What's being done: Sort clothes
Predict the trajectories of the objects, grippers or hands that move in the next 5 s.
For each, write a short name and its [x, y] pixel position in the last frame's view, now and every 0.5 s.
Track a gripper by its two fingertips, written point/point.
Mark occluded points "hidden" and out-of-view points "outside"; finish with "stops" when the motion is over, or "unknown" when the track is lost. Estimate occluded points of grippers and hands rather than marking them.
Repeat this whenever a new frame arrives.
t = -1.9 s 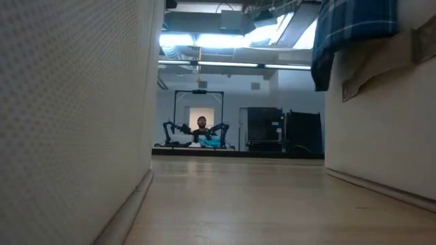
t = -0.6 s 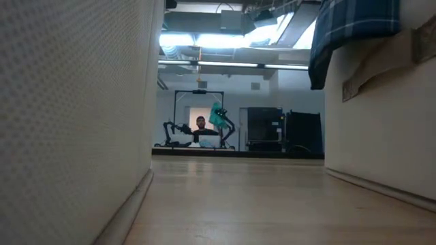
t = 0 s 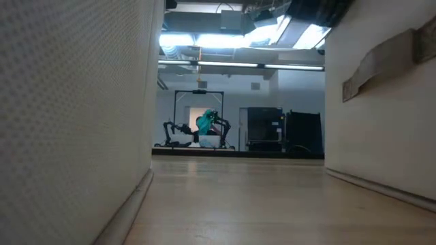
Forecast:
teal garment: [206, 123] [211, 135] hidden hidden hidden hidden hidden hidden hidden hidden hidden
blue plaid garment: [322, 8] [339, 5] hidden hidden hidden hidden hidden hidden hidden hidden hidden
cream fabric bin: [78, 119] [78, 119] [78, 119] [78, 119] [78, 119] [78, 119] [78, 119] [78, 119] [70, 119] [67, 119] [66, 119]
right gripper: [207, 113]/[209, 114] [211, 129]/[213, 129] [210, 134]/[214, 135] [211, 134]/[215, 135] [211, 132]/[215, 133] [210, 131]/[214, 132] [208, 133]/[213, 134] [207, 135]/[211, 135] [209, 133]/[213, 133] stops

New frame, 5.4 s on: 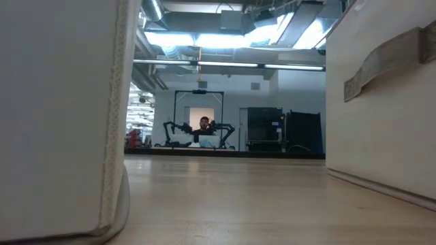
black garment: [181, 144] [181, 144] [181, 144] [181, 144] [180, 141] [183, 140] [183, 143] [182, 143] [182, 144] [183, 143] [187, 135]
cream fabric bin: [65, 118] [67, 114] [68, 110] [69, 105] [69, 105] [69, 105] [65, 97] [63, 96] stops
left gripper: [191, 135]/[194, 133] [189, 138]/[193, 137] [188, 141]/[191, 140] [187, 144]/[189, 144] [185, 133]/[187, 133] [188, 129]/[190, 129] [189, 136]/[193, 135] [185, 140]/[190, 139] [183, 141]/[188, 141] [187, 139]/[190, 138] [188, 126]/[190, 126]

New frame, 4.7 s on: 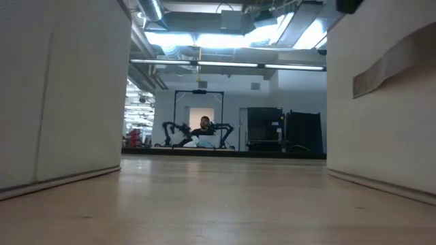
black garment: [183, 142] [189, 131] [187, 128] [185, 126] [181, 127] [179, 130] hidden hidden hidden hidden hidden
left gripper: [189, 137]/[191, 137] [188, 119]/[190, 119] [185, 118]/[187, 118] [182, 117]/[184, 117] [178, 121]/[180, 121] [180, 128]/[182, 128] [182, 133]/[185, 132] stops

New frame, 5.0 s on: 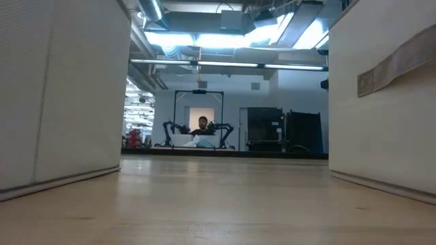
white garment: [192, 142] [192, 142] [192, 142] [192, 144] [192, 143] [194, 138] stops
left gripper: [184, 135]/[188, 134] [187, 131]/[191, 130] [191, 132]/[196, 131] [193, 138]/[197, 137] [195, 139]/[198, 139] [195, 128]/[197, 128] [193, 119]/[196, 118] stops
right gripper: [206, 130]/[211, 131] [206, 130]/[211, 131] [206, 130]/[211, 131] [206, 130]/[211, 131] [206, 130]/[211, 131] [206, 130]/[210, 131] [205, 131]/[209, 131] [204, 130]/[208, 131] [203, 129]/[206, 130] [198, 129]/[201, 131] [198, 130]/[200, 131]

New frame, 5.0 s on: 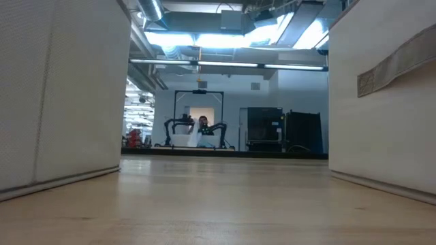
white garment: [195, 135] [202, 132] [208, 128] [211, 127] [206, 136] hidden hidden hidden hidden hidden hidden
left gripper: [194, 122]/[197, 120] [191, 129]/[195, 127] stops
right gripper: [198, 130]/[200, 131] [206, 120]/[208, 122] [209, 117]/[211, 118] [210, 117]/[212, 118] [209, 130]/[211, 131] [210, 132]/[214, 133] [211, 133]/[215, 134] [211, 133]/[215, 134] [212, 131]/[216, 132] stops

